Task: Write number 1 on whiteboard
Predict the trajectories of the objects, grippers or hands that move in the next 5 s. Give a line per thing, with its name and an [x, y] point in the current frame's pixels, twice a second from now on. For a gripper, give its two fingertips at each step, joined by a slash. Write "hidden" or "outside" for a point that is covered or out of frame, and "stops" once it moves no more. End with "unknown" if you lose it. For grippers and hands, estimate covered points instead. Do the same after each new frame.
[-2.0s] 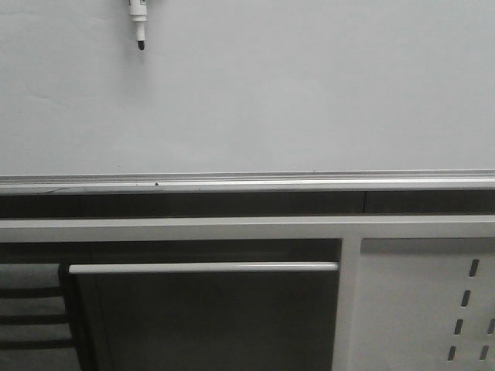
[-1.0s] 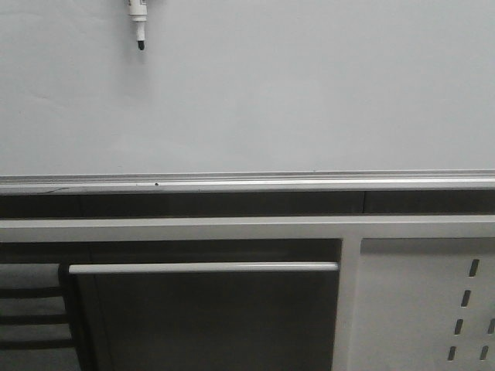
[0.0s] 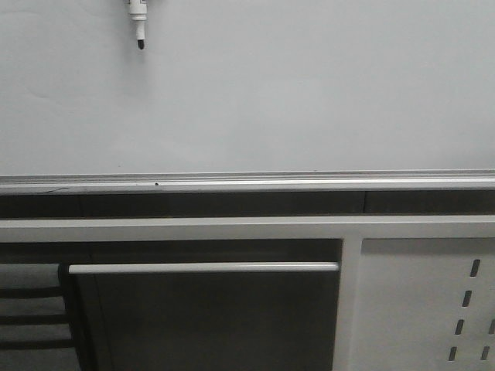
white marker with red magnet: [139, 17] [139, 17] [139, 17] [139, 17] [139, 17] [139, 17] [140, 17] [209, 25] [320, 39] [356, 75] [353, 65]
left gripper: outside outside outside outside outside outside outside outside [337, 17]/[329, 12] [363, 101]/[352, 92] [359, 97]/[348, 88]

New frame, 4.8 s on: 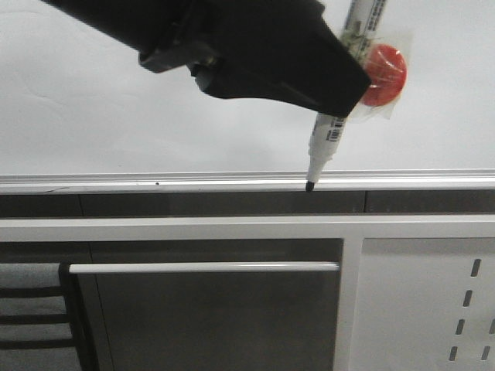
white marker with red magnet: [353, 73] [352, 54] [352, 36] [311, 17] [270, 2] [269, 2] [293, 50] [269, 35] [248, 31] [232, 35] [226, 38]
left gripper: [359, 97]/[348, 88] outside outside outside outside outside outside outside outside [249, 8]/[240, 5] [248, 9]/[239, 5]

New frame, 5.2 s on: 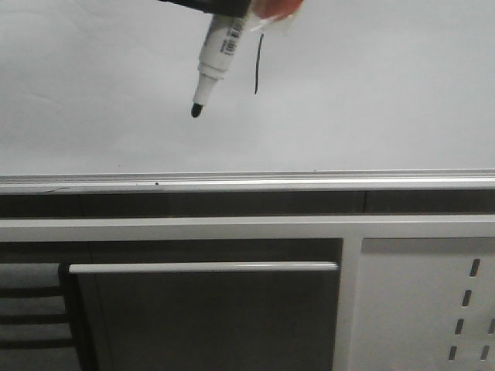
white marker with red magnet: [226, 39] [120, 19] [100, 19] [116, 19] [113, 19] stops

